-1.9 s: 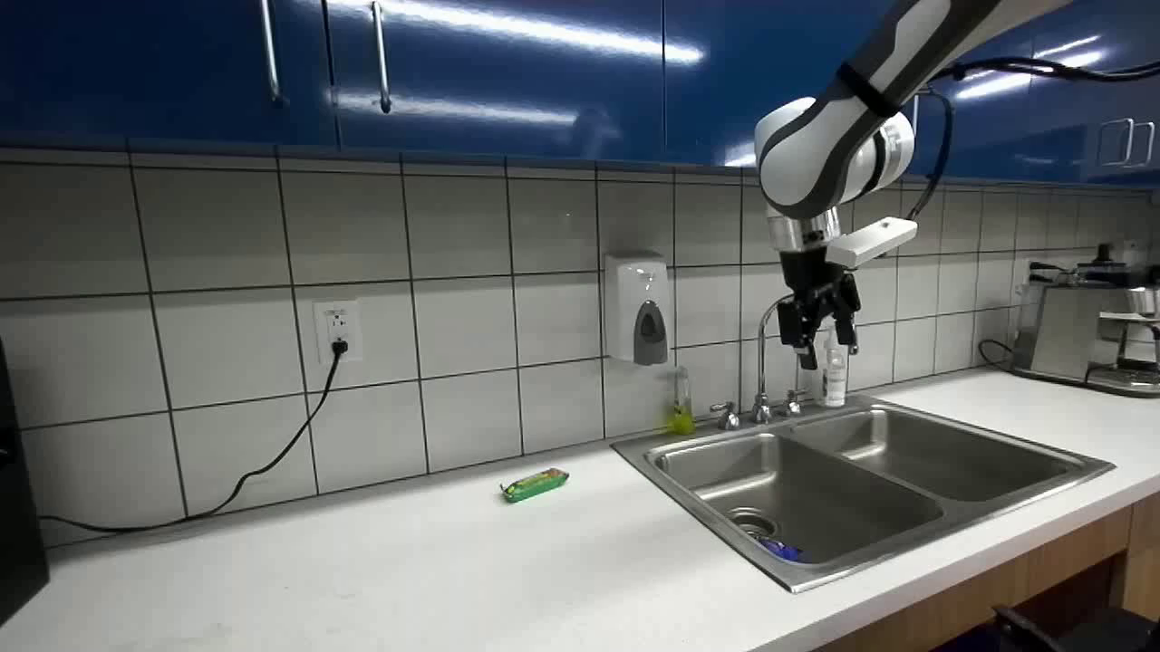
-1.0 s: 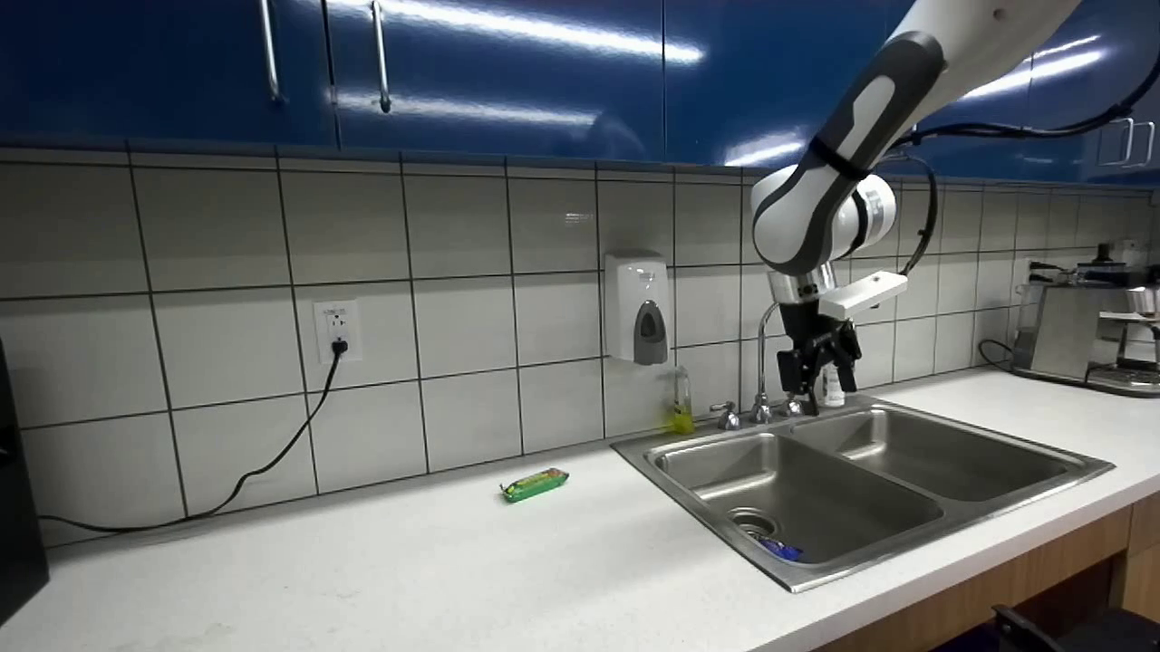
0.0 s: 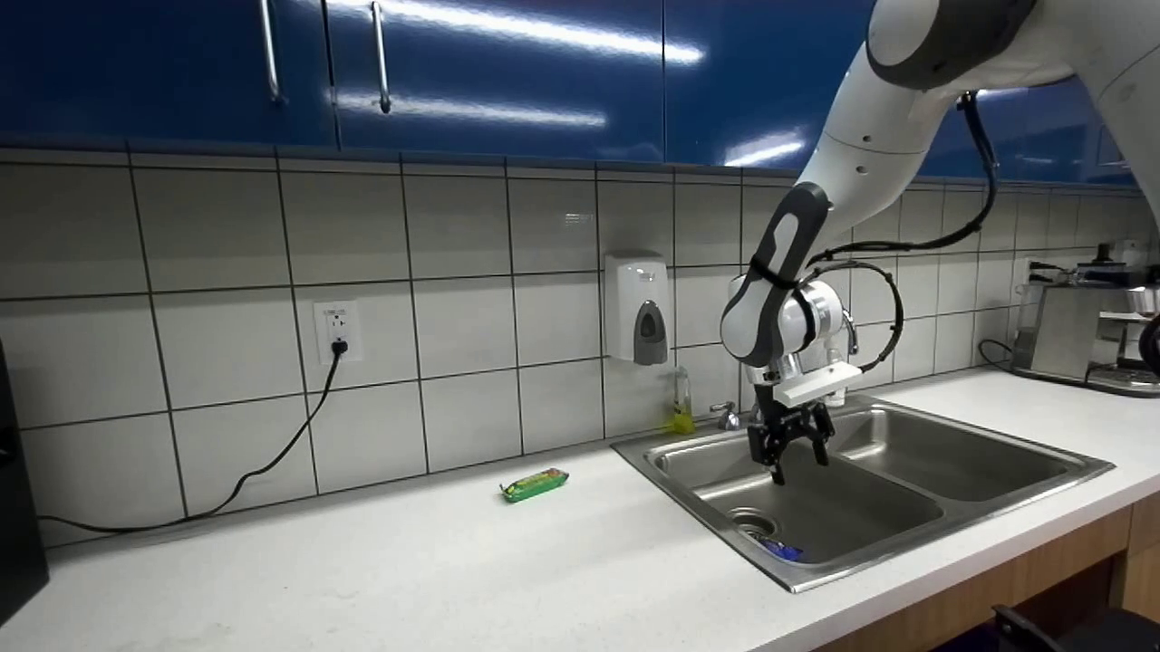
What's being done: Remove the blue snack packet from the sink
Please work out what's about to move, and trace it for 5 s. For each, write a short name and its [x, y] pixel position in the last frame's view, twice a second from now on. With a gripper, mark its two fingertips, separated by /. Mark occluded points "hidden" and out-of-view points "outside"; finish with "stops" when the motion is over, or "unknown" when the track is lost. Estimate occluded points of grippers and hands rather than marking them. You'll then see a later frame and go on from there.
blue snack packet: [772, 558] [772, 558] [772, 558] [772, 558] [772, 558] [772, 558] [774, 559] [772, 555] [771, 553] [769, 546] [765, 530]
gripper: [821, 464]/[783, 483] [814, 488]/[774, 507] [813, 500]/[773, 518] [808, 513]/[768, 531] [802, 523]/[763, 542] [799, 533]/[759, 551] [791, 543]/[765, 554] [777, 545]/[774, 546] [774, 545]/[772, 546] [772, 539]/[770, 540] [772, 523]/[769, 524]

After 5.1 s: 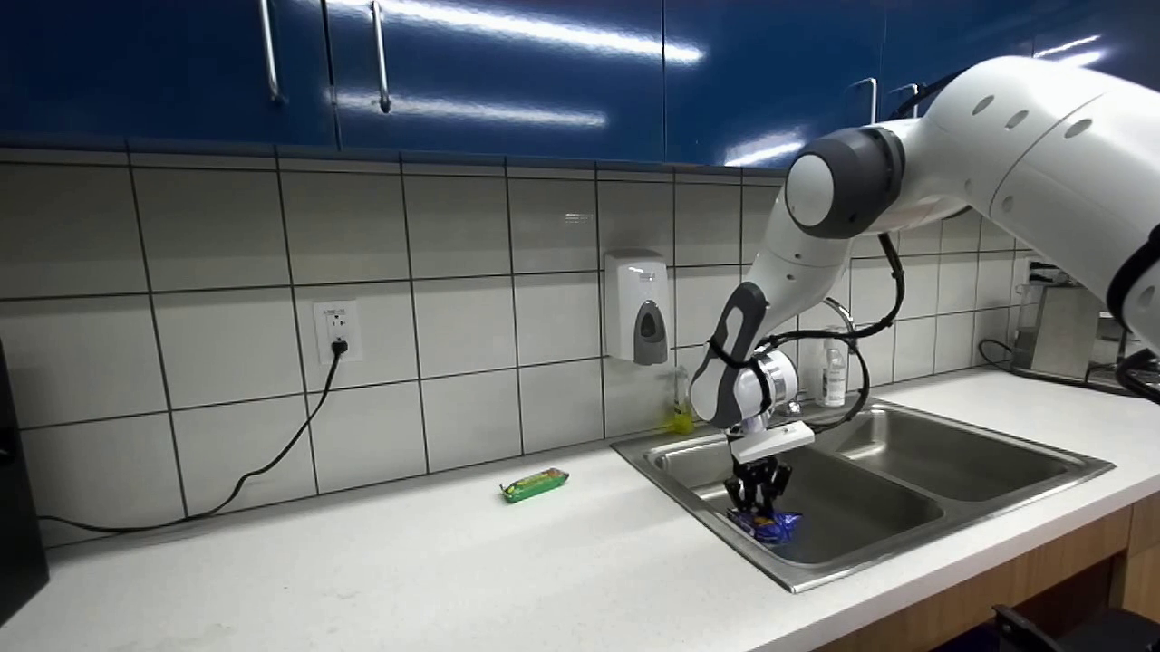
blue snack packet: [765, 527] [760, 498] [772, 476] [786, 471] [801, 465] [806, 463] [776, 478] [746, 494] [723, 511] [709, 531] [696, 549]
gripper: [771, 520]/[769, 520] [767, 489]/[765, 490] [779, 470]/[776, 471] [808, 463]/[806, 464] [823, 456]/[820, 457] [817, 452]/[815, 453] [789, 465]/[787, 467] [753, 478]/[752, 480] [727, 496]/[725, 497] [711, 521]/[710, 523] [701, 531]/[700, 533]

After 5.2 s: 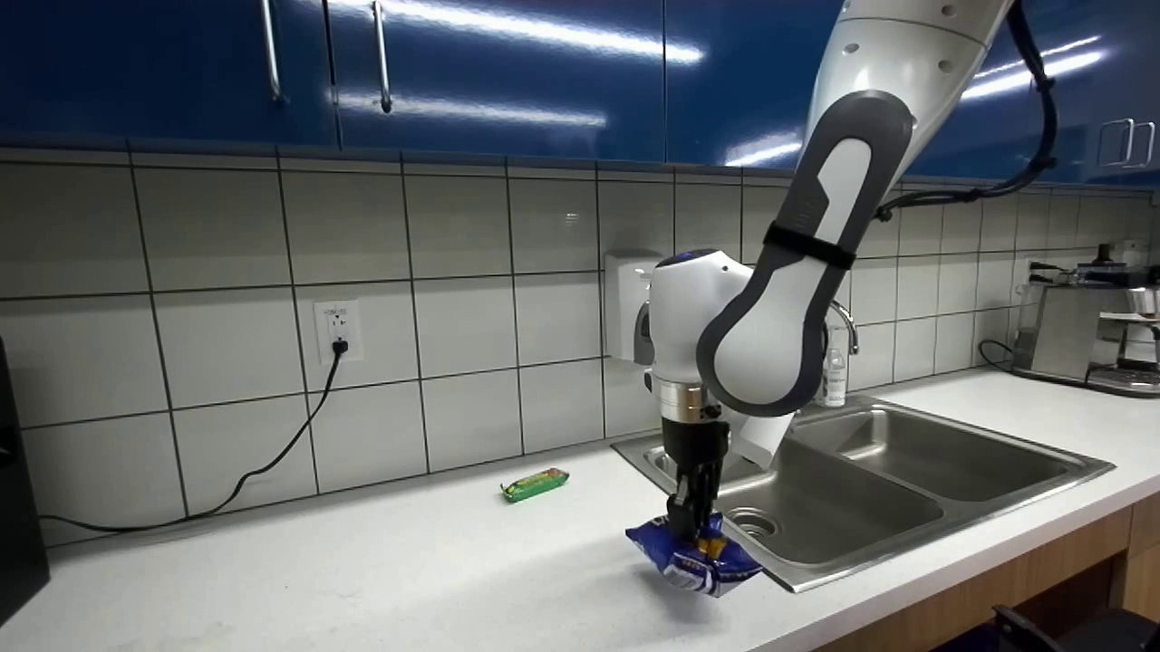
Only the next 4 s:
blue snack packet: [694, 554] [688, 571] [683, 581] stops
gripper: [699, 536]/[698, 539] [694, 552]/[693, 555] [690, 558]/[687, 564] [695, 536]/[679, 568] [697, 521]/[674, 564] [704, 504]/[676, 541] [729, 480]/[696, 513] [755, 469]/[720, 500] [772, 466]/[736, 497]

